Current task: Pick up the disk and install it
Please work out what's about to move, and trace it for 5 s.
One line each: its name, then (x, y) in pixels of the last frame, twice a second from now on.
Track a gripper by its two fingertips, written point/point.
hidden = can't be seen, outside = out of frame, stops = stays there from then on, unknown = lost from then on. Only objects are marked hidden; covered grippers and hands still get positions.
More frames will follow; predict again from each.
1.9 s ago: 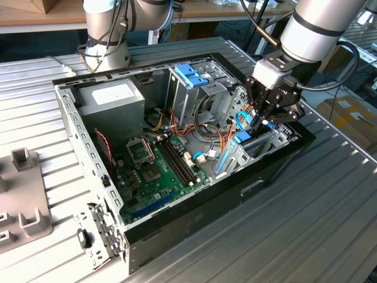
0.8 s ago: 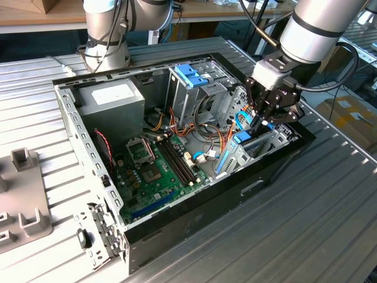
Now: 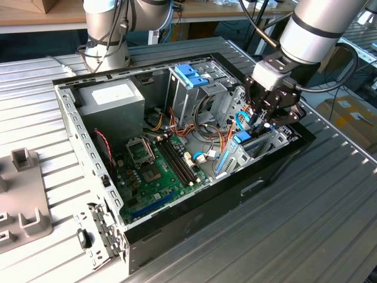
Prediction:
gripper: (255, 123)/(260, 127) (252, 120)/(263, 130) (255, 116)/(266, 126) (256, 113)/(267, 123) stops

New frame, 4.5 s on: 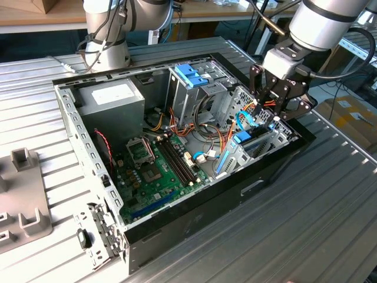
gripper: (258, 113)/(270, 122) (258, 113)/(270, 122) (258, 112)/(271, 121) (258, 112)/(271, 120) (257, 112)/(270, 120) (256, 112)/(270, 119) (255, 112)/(269, 118) (255, 112)/(269, 118) (255, 111)/(268, 117) stops

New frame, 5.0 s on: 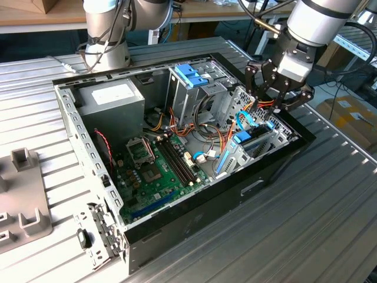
gripper: (254, 108)/(268, 114) (256, 106)/(270, 112) (258, 104)/(272, 110) (259, 101)/(272, 107) (259, 99)/(272, 104) stops

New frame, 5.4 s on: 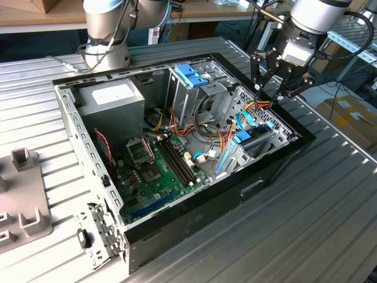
gripper: (259, 96)/(272, 101) (260, 94)/(273, 100) (264, 92)/(277, 98) (267, 91)/(280, 97) (268, 92)/(281, 97) (269, 92)/(282, 98) (269, 93)/(282, 98) (269, 94)/(282, 98) (269, 95)/(282, 98) (270, 96)/(283, 98) (273, 99)/(286, 101)

